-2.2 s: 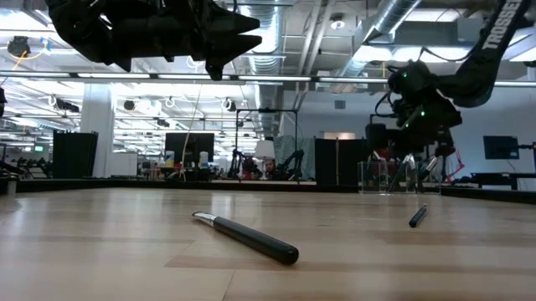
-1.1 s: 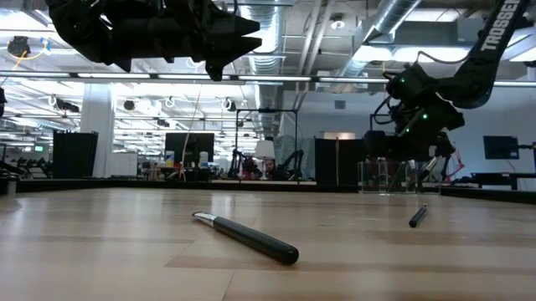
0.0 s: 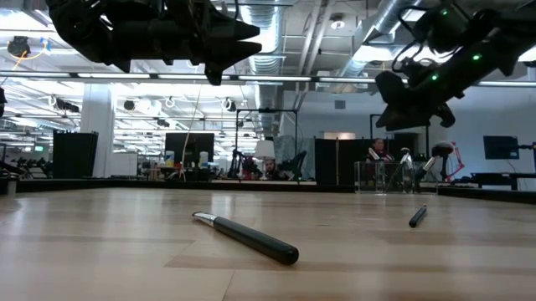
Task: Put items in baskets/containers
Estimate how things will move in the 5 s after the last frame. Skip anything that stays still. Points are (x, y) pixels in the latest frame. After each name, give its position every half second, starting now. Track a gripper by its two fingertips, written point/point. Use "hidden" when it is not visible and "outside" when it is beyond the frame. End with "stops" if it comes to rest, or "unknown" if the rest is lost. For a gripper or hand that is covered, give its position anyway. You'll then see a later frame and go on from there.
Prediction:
thin black makeup brush: (418, 216) (418, 216) (418, 216) (418, 216) (418, 216) (418, 216) (418, 216) (418, 216) (419, 216) (426, 217) (450, 217)
robot's left gripper: (261, 45)/(259, 32) (274, 45)/(274, 30) (275, 62)/(275, 48) (270, 63)/(271, 51) (260, 41)/(261, 28) outside outside outside outside outside outside
robot's right gripper: (377, 126)/(385, 129) (378, 155)/(386, 159) (378, 139)/(383, 145) (377, 128)/(383, 136) (404, 188)/(419, 191) (418, 197)/(438, 199) (410, 201)/(430, 203) (409, 201)/(428, 202) (410, 203)/(429, 204) (419, 224)/(439, 223) (434, 221)/(440, 221)

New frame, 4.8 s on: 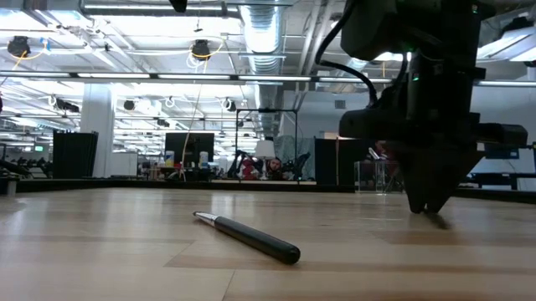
thin black makeup brush: (435, 218) (473, 216) (449, 177) (421, 119) (405, 94) (405, 91) (388, 107) (381, 126) (387, 148) (394, 170) (395, 171)
robot's left gripper: outside outside outside outside outside outside (232, 3)/outside (231, 18)/(231, 9) (232, 18)/(233, 9) stops
robot's right gripper: (429, 221)/(442, 220) (436, 219)/(436, 219) (405, 173)/(406, 173) (403, 87)/(404, 88) (391, 72)/(392, 72) (409, 74)/(410, 74) (373, 93)/(373, 93) (379, 111)/(380, 111) (383, 130)/(383, 130) (380, 151)/(381, 151) (377, 140)/(382, 141)

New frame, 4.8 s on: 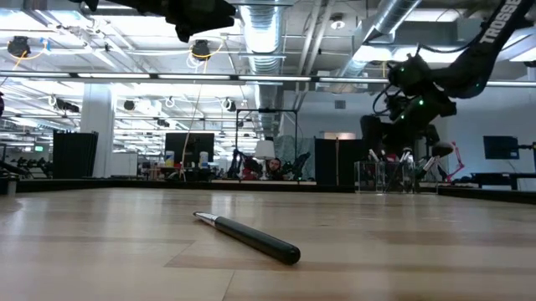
robot's left gripper: (234, 21)/(235, 12) (234, 21)/(235, 12) (234, 21)/(235, 12) (234, 22)/(235, 13) (237, 25)/(237, 16) (260, 31)/(258, 21) (259, 27)/(257, 17) (251, 22)/(249, 12) (241, 2)/outside outside outside
robot's right gripper: (379, 149)/(383, 149) (381, 136)/(386, 137) (363, 130)/(368, 132) (367, 131)/(371, 135) (366, 115)/(370, 119) (355, 98)/(358, 102) (318, 107)/(322, 109) (272, 100)/(276, 103) (224, 100)/(230, 104) (211, 97)/(221, 104) (216, 136)/(228, 142)

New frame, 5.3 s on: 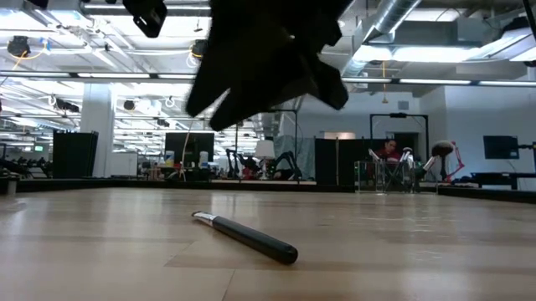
thick black brush with silver ferrule: (247, 237) (249, 237) (249, 237) (249, 237) (259, 234) (280, 228) (302, 225) (335, 194) (347, 177) (372, 200) (416, 205)
robot's right gripper: (195, 121)/(213, 132) (180, 162)/(204, 165) (215, 194)/(235, 191) (208, 192)/(229, 190) (207, 221)/(228, 217) (237, 232)/(242, 230) (265, 235)/(266, 234) (290, 203)/(290, 202) (305, 118)/(305, 118) (305, 62)/(305, 62) (357, 122)/(357, 122)

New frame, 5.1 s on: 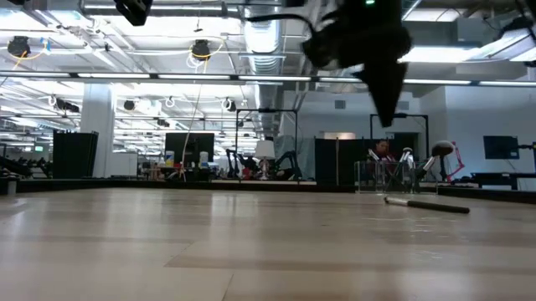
thick black brush with silver ferrule: (427, 205) (453, 206) (463, 206) (473, 206) (475, 199) (446, 168) (414, 114) (397, 109) (387, 117) (389, 130) (389, 154)
robot's left gripper: outside outside outside outside outside outside outside outside (204, 20)/(203, 7) (206, 17)/(206, 5) (206, 14)/(206, 2)
robot's right gripper: (386, 126)/(386, 126) (430, 165)/(431, 165) (447, 193)/(455, 190) (465, 215)/(471, 213) (469, 215)/(470, 215) (436, 179)/(437, 178) (403, 98)/(404, 99) (401, 105)/(402, 105) (381, 116)/(382, 116) (387, 125)/(388, 125) (382, 142)/(383, 142)

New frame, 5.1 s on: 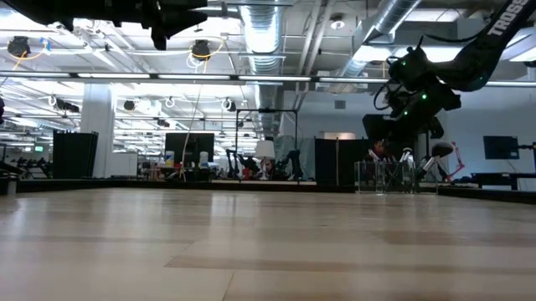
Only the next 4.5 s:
thick black brush with silver ferrule: (389, 159) (388, 169) stops
robot's left gripper: (207, 16)/(207, 4) (210, 19)/(211, 8) (210, 19)/(211, 7) (210, 18)/(211, 7) (211, 9)/outside (210, 5)/outside outside outside outside outside
robot's right gripper: (384, 145)/(385, 145) (390, 154)/(393, 154) (386, 155)/(390, 155) (389, 137)/(392, 137) (419, 126)/(421, 129) (517, 100)/(516, 104) outside outside outside outside

